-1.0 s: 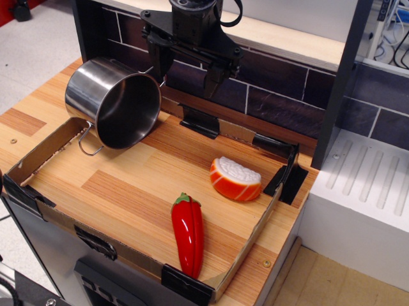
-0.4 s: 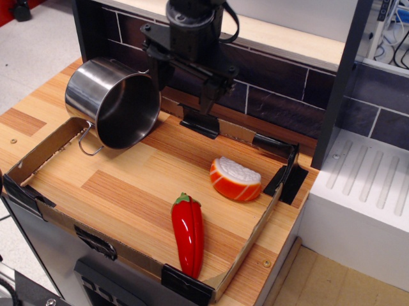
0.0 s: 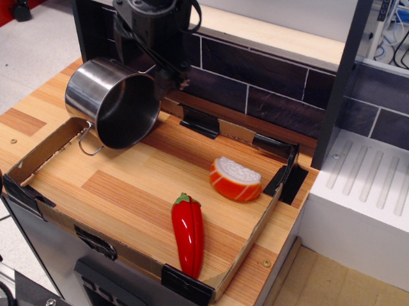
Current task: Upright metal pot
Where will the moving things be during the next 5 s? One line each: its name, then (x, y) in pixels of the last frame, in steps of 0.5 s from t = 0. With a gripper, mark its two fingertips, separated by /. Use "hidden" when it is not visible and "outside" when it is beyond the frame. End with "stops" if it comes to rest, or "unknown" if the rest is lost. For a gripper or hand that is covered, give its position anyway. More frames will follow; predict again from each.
stainless steel pot: (113, 103) (113, 103) (112, 104) (110, 105) (104, 111) (99, 107) (87, 99) (101, 112) (113, 126) (109, 131) (106, 134)
black robot gripper: (125, 65)/(158, 99) (128, 51)/(157, 87) (126, 58)/(154, 91) (125, 69)/(153, 99) (136, 85)/(150, 106) (138, 83)/(146, 97) (126, 71)/(133, 80) (135, 81)/(140, 89) (142, 93)/(148, 100) (139, 102)/(144, 110) (130, 101)/(137, 113)

